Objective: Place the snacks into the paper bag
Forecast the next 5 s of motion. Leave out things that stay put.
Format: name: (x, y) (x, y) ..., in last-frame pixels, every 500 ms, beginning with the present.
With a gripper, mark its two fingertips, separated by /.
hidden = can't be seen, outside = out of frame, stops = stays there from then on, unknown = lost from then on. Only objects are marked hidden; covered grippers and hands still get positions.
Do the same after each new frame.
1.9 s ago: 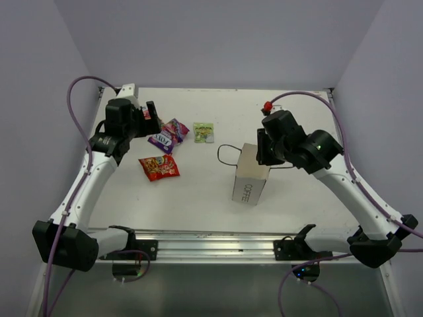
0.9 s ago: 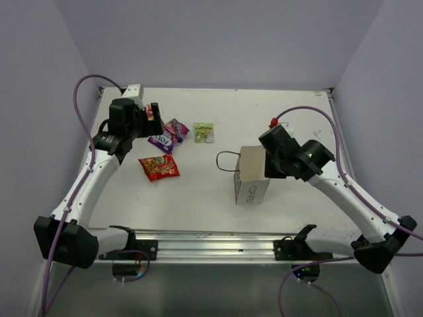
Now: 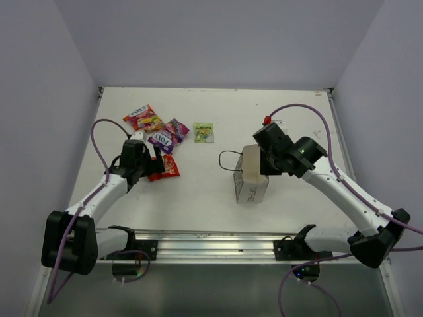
red snack packet: (160, 168) (160, 168) (164, 165) (183, 106) (238, 129) (252, 144) (250, 158) (249, 163) (245, 165) (250, 161) (251, 159)
robot's left gripper: (143, 169)/(163, 165) (140, 169)/(161, 164) (155, 166)/(155, 166) (172, 105)/(172, 105) (227, 127)/(227, 127) (249, 139)/(249, 139) (238, 153)/(238, 153) (236, 161)/(236, 161) (233, 159)/(233, 159) (242, 153)/(243, 153) (240, 150)/(240, 150)

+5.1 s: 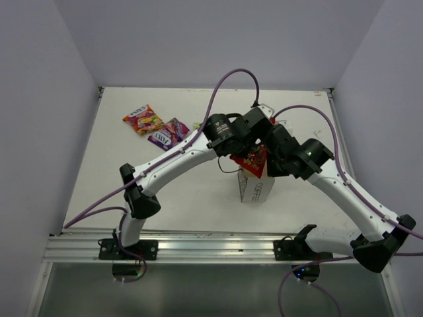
paper bag with COFFEE print: (256, 174) (253, 171) (250, 169) (252, 170) (252, 172) (252, 174) (252, 173) (249, 169) (247, 167) stops
red snack packet: (251, 158) (247, 153) (242, 148) (250, 152) (249, 160) (250, 174) (249, 173) (246, 170) (243, 168) stops
robot's left gripper: (240, 149)/(240, 149) (236, 143)/(236, 143) (231, 136)/(231, 136) (239, 140)/(244, 144) (236, 142)/(247, 150) (241, 135)/(259, 148) (160, 117)/(185, 114) (156, 157)/(178, 153) (163, 150)/(183, 146) (161, 140)/(172, 138) (165, 138)/(165, 138)
robot's right gripper: (272, 170)/(273, 170) (269, 168)/(269, 168) (267, 167)/(268, 167) (268, 170)/(269, 170) (267, 169)/(268, 169) (270, 165)/(271, 165) (268, 166)/(269, 166) (266, 162)/(266, 162) (263, 161)/(263, 161) stops

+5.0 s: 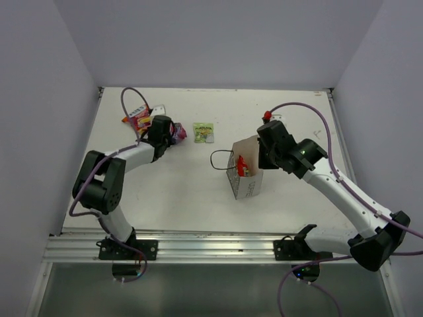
purple candy packet: (168, 134) (196, 105) (236, 124) (244, 139) (246, 145) (239, 154) (241, 157) (237, 157) (238, 154) (246, 159) (247, 158)
robot's left gripper: (165, 138)/(165, 138) (186, 110)/(186, 110) (229, 135)/(229, 135) (231, 151)/(231, 151) (236, 148)/(236, 148) (223, 154)/(223, 154) (228, 156)/(228, 156) (221, 152)/(221, 152) (231, 145)/(231, 146) (229, 129)/(244, 138) (128, 85)/(151, 79)

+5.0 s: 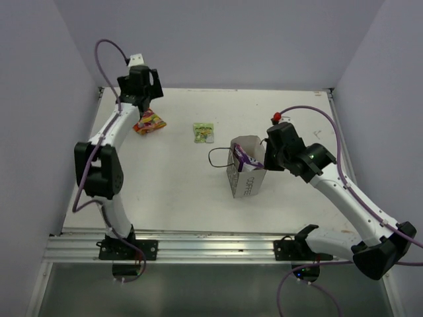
purple candy packet: (247, 158) (250, 157) (250, 157) (249, 157) (249, 157) (248, 158) hidden hidden hidden hidden (250, 166)
orange candy packet: (143, 120) (145, 121) (152, 117) (167, 109) (225, 115) (244, 139) (242, 146) (243, 152) (247, 159) (246, 161) (241, 162)
robot's left gripper: (133, 95)/(155, 90) (124, 115)/(143, 110) (139, 119)/(139, 119) (161, 100)/(161, 100) (221, 108)/(222, 108) (241, 131)/(242, 131) (242, 134)/(243, 134) (240, 152)/(241, 153) (248, 157)/(249, 157) (245, 162)/(245, 163) (243, 157)/(243, 158)

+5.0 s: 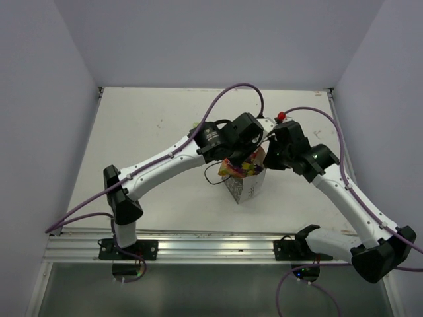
robot's left gripper: (243, 158)/(243, 158) (246, 157)/(246, 158) (249, 169)/(250, 169) (247, 168)/(248, 169) (241, 145)/(252, 156) (222, 121)/(237, 130) (235, 120)/(235, 120) (247, 150)/(247, 150) (244, 161)/(244, 161) (244, 152)/(244, 152) (175, 110)/(194, 108)

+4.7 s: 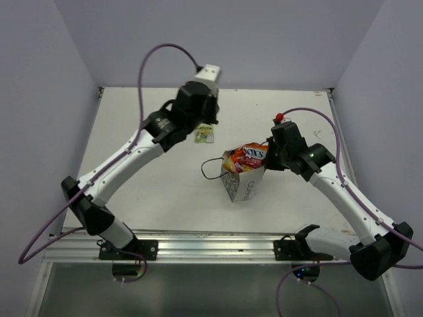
small green snack packet: (204, 133) (204, 133) (204, 133) (206, 133) (208, 134) (208, 118) (238, 142) (249, 157) hidden hidden hidden
robot's left gripper: (214, 107)/(217, 108) (187, 137)/(204, 136) (195, 127)/(211, 126) (195, 133)/(205, 133) (201, 134)/(204, 134) (197, 122)/(200, 122) (235, 134)/(239, 136) (241, 158)/(243, 161) (233, 176)/(233, 176) (239, 150)/(244, 156) (229, 145)/(241, 157)

